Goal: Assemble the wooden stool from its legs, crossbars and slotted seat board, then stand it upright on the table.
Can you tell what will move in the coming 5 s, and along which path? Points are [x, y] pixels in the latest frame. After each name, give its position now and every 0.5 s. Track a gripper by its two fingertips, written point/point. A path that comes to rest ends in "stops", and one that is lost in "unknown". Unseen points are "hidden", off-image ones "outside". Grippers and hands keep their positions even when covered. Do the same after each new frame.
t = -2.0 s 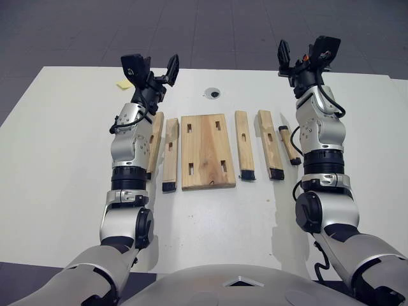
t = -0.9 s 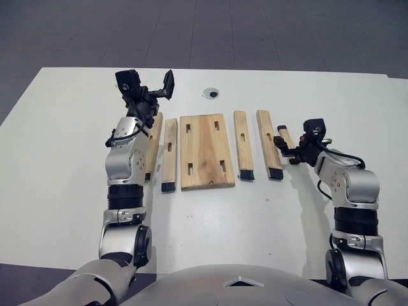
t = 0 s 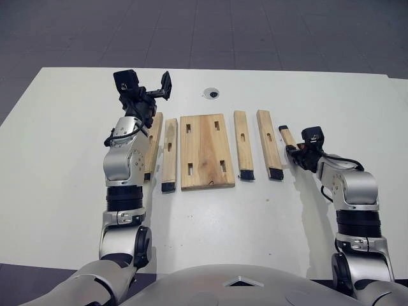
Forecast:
short wooden crossbar with two black ends: [291, 144] [281, 114] [259, 41] [238, 50] [232, 64] [198, 57] [155, 46] [123, 54] [134, 113] [139, 120] [135, 117]
left gripper: [131, 73]/[168, 71] [149, 55]/[180, 55] [199, 9]/[215, 9] [223, 10]/[235, 8] [225, 22]/[235, 20] [182, 17]/[192, 16] [130, 8]/[139, 9] [91, 19]/[101, 22] [113, 87]/[121, 91] [122, 97]/[130, 102] [117, 94]/[125, 100]
right gripper: [287, 146]/[300, 143] [277, 120]/[292, 116] [255, 56]/[272, 49] [233, 62]/[249, 53] [228, 73]/[243, 64] [238, 84]/[258, 74] [251, 95]/[278, 85] [269, 100]/[304, 91] [293, 83]/[337, 83] [294, 78]/[340, 79] [294, 78]/[340, 79]

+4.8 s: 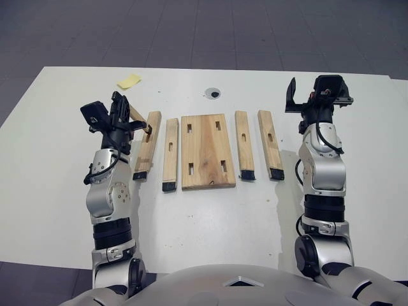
short wooden crossbar with two black ends: [135, 115] [136, 121] [137, 127] [139, 129] [135, 127] stops
left gripper: [115, 92]/[124, 97] [119, 99]/[127, 104] [123, 105]/[130, 110] [126, 107]/[133, 111] [126, 122]/[141, 123] [123, 123]/[148, 123] [116, 108]/[147, 107] [109, 91]/[144, 92] [101, 75]/[141, 76] [99, 68]/[141, 69] [98, 62]/[142, 65]
right gripper: [294, 78]/[340, 79] [294, 77]/[339, 79] [291, 74]/[338, 76] [281, 61]/[332, 62] [279, 54]/[332, 56] [280, 52]/[333, 54] [282, 52]/[334, 54] stops

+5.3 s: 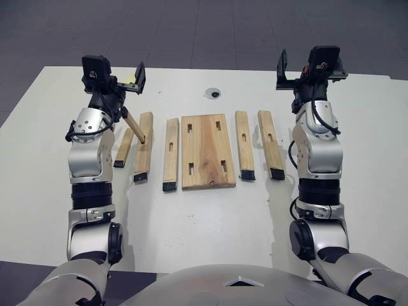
short wooden crossbar with two black ends: [133, 126] [134, 126] [135, 126] [134, 127] [133, 128] [133, 128] [138, 126] [134, 111] [174, 40] [222, 3] [243, 6]
slotted wooden leg with black tip: [143, 147] [144, 147] [145, 147] [144, 149] [143, 150] [143, 150] [148, 148] [143, 134] [175, 59] [215, 20] [236, 27]
left gripper: [98, 59]/[142, 62] [102, 57]/[145, 64] [107, 55]/[147, 66] [98, 45]/[142, 57] [96, 73]/[141, 81] [115, 141]/[151, 145] [130, 162]/[155, 164] [128, 152]/[146, 152] [153, 82]/[174, 89] [185, 45]/[207, 59] [200, 50]/[220, 66]
right gripper: [284, 49]/[337, 52] [285, 50]/[337, 53] [286, 50]/[338, 53] [286, 51]/[338, 54] [292, 57]/[343, 60] [301, 64]/[351, 68] [298, 65]/[350, 70] [298, 64]/[349, 69] [314, 26]/[361, 28] [321, 0]/[361, 0] [315, 0]/[346, 0]

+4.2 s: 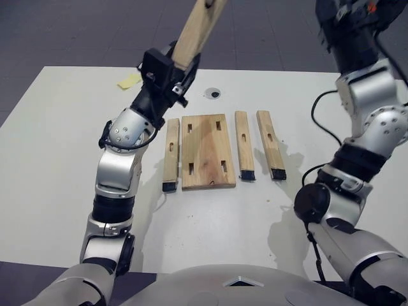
short wooden crossbar with two black ends: [209, 1] [230, 4] [252, 7] [273, 10] [268, 26] [262, 39] [254, 42] [252, 63] [251, 84] [250, 101] [246, 101]
slotted wooden leg with black tip: [203, 16] [223, 23] [244, 30] [265, 36] [279, 45] [288, 52] [280, 57] [278, 75] [276, 93] [273, 109] [270, 110]
slotted wooden seat board: [207, 151] [207, 151] [207, 151] [207, 151] [207, 151] [207, 149] [208, 141] [208, 137] [208, 134] stops
left gripper: [176, 41]/[199, 54] [191, 47]/[212, 62] [206, 52]/[226, 69] [221, 58]/[239, 77] [214, 109]/[222, 139] [208, 148]/[208, 187] [200, 139]/[201, 171] [174, 109]/[189, 125] [148, 79]/[176, 80] [128, 55]/[166, 44] [132, 56]/[171, 46]
right gripper: [325, 0]/[370, 0] [319, 0]/[355, 0] [312, 0]/[340, 0] [306, 0]/[325, 0] [311, 4]/[327, 7] [312, 7]/[327, 13] [303, 11]/[318, 17] [299, 34]/[314, 40] [296, 58]/[309, 64] [292, 78]/[304, 84] [287, 79]/[300, 84]

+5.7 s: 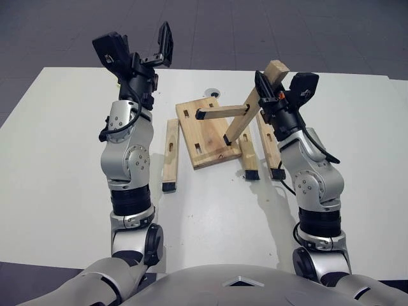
short wooden crossbar with two black ends: [222, 112] [214, 122] stops
slotted wooden leg with black tip: [254, 105] [246, 109] stops
slotted wooden leg with black tip: [271, 145] [271, 145] [271, 145] [271, 145] [271, 145] [273, 140] [276, 136] [282, 111] [304, 5] [245, 6] [231, 10]
left gripper: [125, 36]/[166, 22] [124, 26]/[168, 12] [134, 20]/[178, 6] [124, 22]/[168, 6] [91, 15]/[135, 0] [101, 28]/[143, 17] [111, 42]/[150, 34] [119, 52]/[156, 48] outside outside outside
right gripper: [257, 71]/[277, 76] [242, 82]/[263, 85] [233, 99]/[264, 98] [260, 20]/[303, 11] [265, 136]/[300, 129] [268, 139]/[298, 134] [271, 143]/[296, 139] [278, 122]/[299, 118] [298, 0]/[325, 0] [224, 10]/[259, 0] [226, 36]/[253, 17]

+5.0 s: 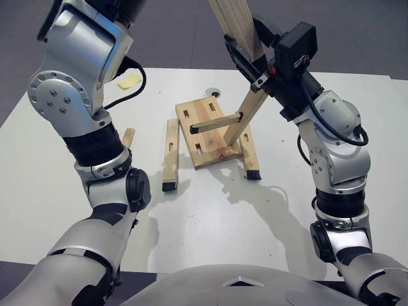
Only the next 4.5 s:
short wooden crossbar with two black ends: [215, 123] [215, 123] [215, 123] [215, 123] [215, 123] [215, 123] [210, 122] [208, 122] [206, 122] [204, 121]
slotted wooden leg with black tip: [249, 109] [249, 109] [249, 109] [249, 109] [249, 109] [249, 109] [246, 112] [244, 113] [242, 114] [241, 115]
slotted wooden leg with black tip: [231, 10] [228, 10] [212, 8] [191, 31] [166, 69] [157, 96] [163, 108] [162, 113] [159, 111] [157, 110]
left gripper: outside outside outside outside outside [134, 66]/[146, 61] [140, 78]/[152, 75] [140, 85]/[151, 82] [136, 85]/[148, 81] [133, 84]/[144, 80]
right gripper: [226, 36]/[253, 17] [224, 37]/[252, 18] [239, 37]/[270, 8] [244, 66]/[275, 37] [242, 114]/[271, 92] [240, 145]/[265, 128] [234, 146]/[258, 127] [233, 146]/[256, 127] [232, 149]/[254, 130] [231, 152]/[252, 133]

